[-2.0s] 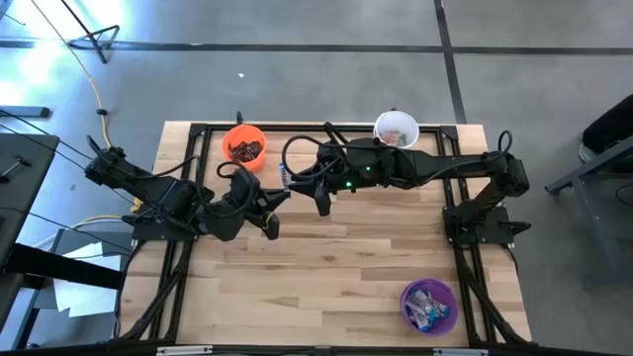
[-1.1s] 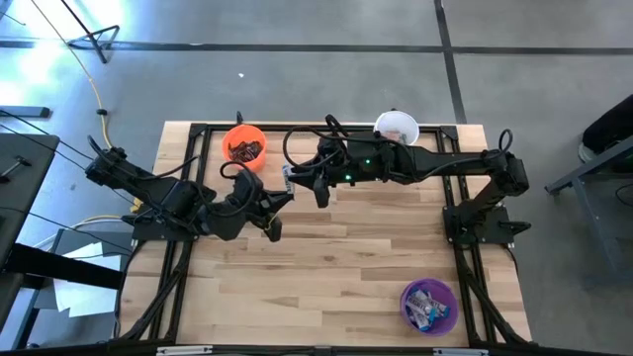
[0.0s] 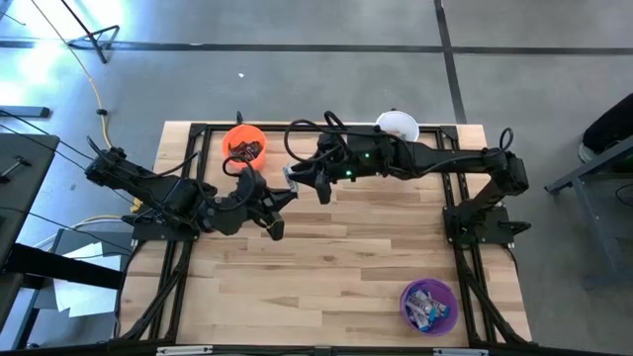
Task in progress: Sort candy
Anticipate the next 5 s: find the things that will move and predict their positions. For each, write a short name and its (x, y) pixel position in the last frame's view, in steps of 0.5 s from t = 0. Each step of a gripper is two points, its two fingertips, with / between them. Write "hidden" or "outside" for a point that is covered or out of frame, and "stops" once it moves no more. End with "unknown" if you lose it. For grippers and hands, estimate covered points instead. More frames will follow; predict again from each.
blue and white wrapped candy bar: (290, 180) (291, 180) (292, 174) (295, 169) (295, 167) (298, 170) (338, 206) (380, 233) hidden (423, 322) hidden
robot's left gripper: (295, 192)/(295, 192) (295, 192)/(295, 192) (295, 184)/(295, 184) (298, 182)/(298, 182) (298, 181)/(298, 181) (298, 188)/(302, 194) (268, 192)/(274, 199) (241, 179)/(248, 186) (237, 175)/(244, 182) stops
robot's right gripper: (290, 177)/(292, 170) (290, 178)/(292, 167) (291, 168)/(295, 162) (290, 165)/(294, 160) (293, 160)/(293, 159) (294, 161)/(294, 160) (327, 192)/(328, 192) (398, 238)/(399, 237) (427, 291)/(428, 291) (427, 308)/(433, 306) (433, 300)/(444, 294)

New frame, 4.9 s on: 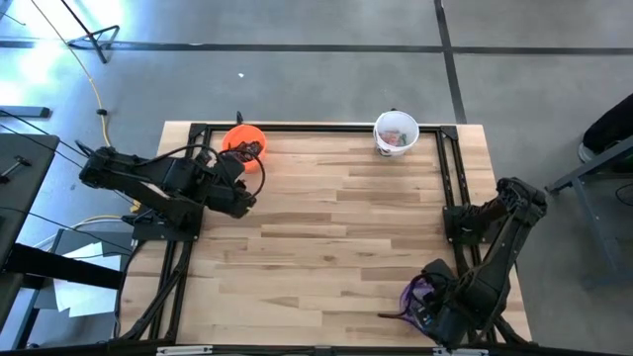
robot's left gripper: (237, 174)/(244, 181) (227, 163)/(234, 169) (224, 159)/(231, 165) (229, 163)/(236, 169) (232, 161)/(238, 166) (232, 160)/(238, 165) (232, 160)/(238, 164) (231, 158)/(238, 163) (236, 167)/(242, 173) (252, 180)/(255, 187) (249, 190)/(251, 198)
robot's right gripper: (435, 301)/(446, 295) (411, 267)/(421, 260) (398, 220)/(406, 210) (407, 210)/(414, 204) (404, 210)/(407, 202) (411, 218)/(409, 209) (412, 225)/(408, 216) (403, 225)/(402, 215) (403, 192)/(407, 185) (397, 196)/(400, 188) (396, 187)/(399, 180)

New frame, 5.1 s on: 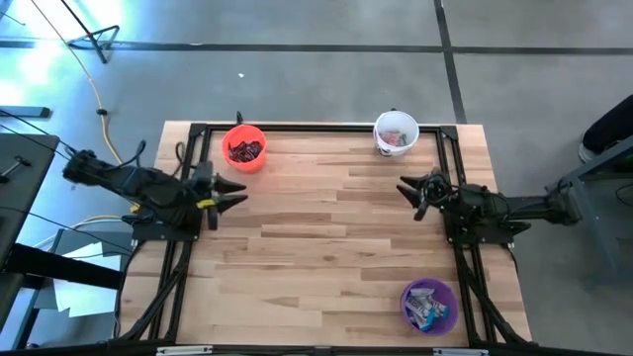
robot's left gripper: (247, 189)/(248, 197) (239, 192)/(238, 201) (244, 207)/(242, 216) (247, 212)/(245, 220) (249, 208)/(247, 216) (250, 209)/(249, 218) (249, 209)/(248, 217) (244, 204)/(242, 212) stops
robot's right gripper: (396, 186)/(400, 179) (398, 176)/(402, 170) (404, 164)/(409, 159) (422, 148)/(430, 146) (422, 148)/(430, 146) (422, 148)/(430, 146) (423, 147)/(431, 145) stops

